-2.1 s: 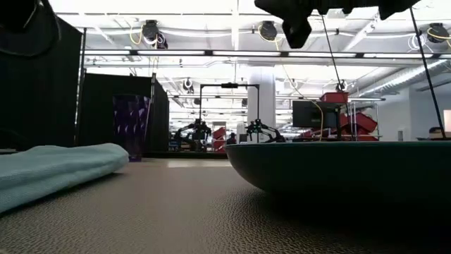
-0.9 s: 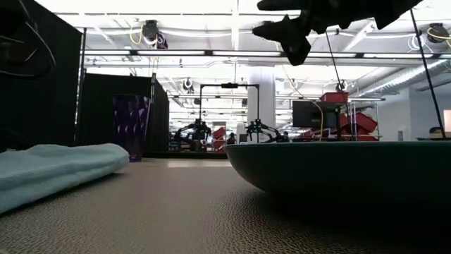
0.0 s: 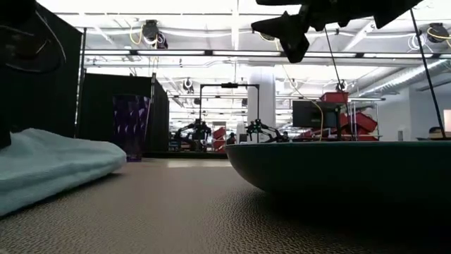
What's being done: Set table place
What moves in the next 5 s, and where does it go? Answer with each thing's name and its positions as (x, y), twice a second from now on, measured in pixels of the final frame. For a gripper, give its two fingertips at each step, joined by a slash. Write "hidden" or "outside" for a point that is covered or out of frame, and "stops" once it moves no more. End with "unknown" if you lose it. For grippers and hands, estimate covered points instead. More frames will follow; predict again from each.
left gripper: (7, 146)/(1, 143) outside outside (8, 131)/(0, 127) (44, 133)/(26, 131) (85, 152)/(62, 150) (96, 167)/(81, 161) (91, 161)/(101, 157) (97, 164)/(110, 159) (106, 169)/(116, 163) (121, 130)/(137, 123)
right gripper: (251, 25)/(256, 1) (251, 25)/(256, 1) (250, 23)/(256, 0) (250, 21)/(256, 0) (258, 25)/(266, 0) (269, 31)/(277, 1) (282, 26)/(291, 0) stops

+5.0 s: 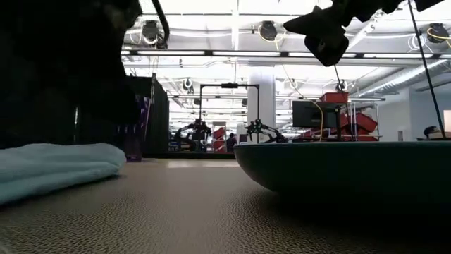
left gripper: (121, 130)/(137, 123) (110, 86)/(123, 83) (107, 71)/(117, 70) (133, 65)/(142, 61) (141, 61)/(149, 56) (141, 61)/(149, 57) (102, 104)/(103, 96) (73, 140)/(70, 130) (87, 150)/(83, 142) (98, 157)/(94, 151) (104, 159)/(101, 153)
right gripper: (283, 25)/(293, 0) (273, 61)/(281, 41) (262, 81)/(265, 68) (294, 126)/(296, 117) (328, 155)/(333, 154) (307, 155)/(313, 154) (290, 142)/(294, 140) (276, 131)/(278, 128) (276, 131)/(279, 128) (277, 131)/(281, 129) (281, 132)/(284, 129)

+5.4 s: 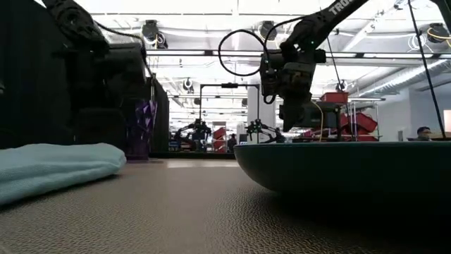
purple plastic knife: (130, 163) (166, 167) stops
left gripper: (109, 161)/(106, 155) (133, 158)/(137, 154) (128, 147)/(133, 144) (130, 148)/(135, 145) (132, 149)/(136, 146) (130, 149)/(134, 146) (127, 150)/(132, 147) (128, 157)/(133, 155) (130, 166)/(135, 164) (128, 169)/(133, 168) (132, 167)/(137, 166)
right gripper: (284, 132)/(288, 130) (285, 131)/(290, 129) (225, 119)/(228, 114) (214, 147)/(217, 145) (205, 150)/(209, 150) (207, 156)/(211, 157) (210, 162)/(213, 164) stops

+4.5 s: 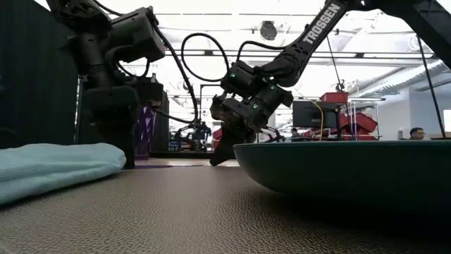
purple plastic knife: (166, 167) (166, 167) (166, 167) (166, 167) (167, 167) (168, 167) (168, 167) (168, 167) (169, 167) (171, 167) (181, 166)
left gripper: (128, 169)/(133, 168) (132, 167)/(137, 166) (137, 165)/(143, 164) (141, 165)/(146, 164) (149, 155)/(154, 154) (148, 157)/(153, 156) (143, 165)/(149, 164) (143, 168)/(149, 167) (147, 167)/(152, 166) (154, 166)/(159, 165) (171, 158)/(175, 156)

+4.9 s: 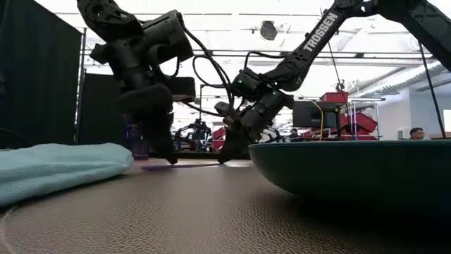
purple plastic knife: (180, 167) (182, 166) (183, 166) (184, 166) (200, 166) (211, 166) (212, 166) (214, 166) (221, 166) stops
brown leather placemat: (239, 211) (239, 211) (239, 211) (239, 211) (239, 211) (239, 211) (239, 211) (240, 211) (249, 211) (269, 209) (269, 209)
left gripper: (172, 164)/(176, 162) (165, 133)/(169, 131) (158, 102)/(163, 99) (154, 84)/(159, 81) (151, 85)/(156, 82) (148, 85)/(152, 83) (146, 85)/(150, 83) (144, 86)/(148, 83) (141, 87)/(146, 84) stops
right gripper: (218, 162)/(221, 163) (208, 153)/(212, 154) (198, 144)/(202, 145) (187, 147)/(192, 149) (212, 161)/(216, 162) (230, 153)/(235, 154) (232, 153)/(237, 153) (240, 163)/(245, 163) (256, 166)/(261, 166) (266, 160)/(271, 160) (278, 166)/(283, 166)

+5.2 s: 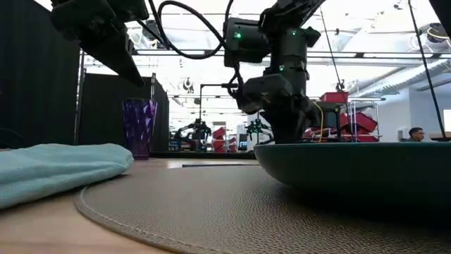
light blue folded cloth napkin: (56, 170) (56, 170) (56, 170) (37, 163) stops
dark teal plate: (364, 174) (364, 174) (364, 174) (321, 174) (314, 171) stops
brown leather placemat: (269, 209) (269, 209) (269, 209) (227, 211) stops
left gripper: (140, 87)/(144, 84) (139, 87)/(143, 84) (135, 88)/(140, 85) (133, 86)/(138, 83) (133, 86)/(138, 83) (133, 86)/(137, 83) (133, 86)/(137, 83) (132, 87)/(137, 84) (130, 88)/(135, 86) (131, 89)/(136, 86) (150, 78)/(153, 74)
right gripper: (282, 168)/(288, 168) (252, 162)/(259, 164) (288, 169)/(295, 169) (222, 168)/(229, 168) (214, 136)/(218, 135) (241, 159)/(246, 159) (244, 162)/(249, 162) (282, 163)/(287, 162) (342, 161)/(349, 160) (388, 149)/(393, 147) (327, 137)/(337, 137)

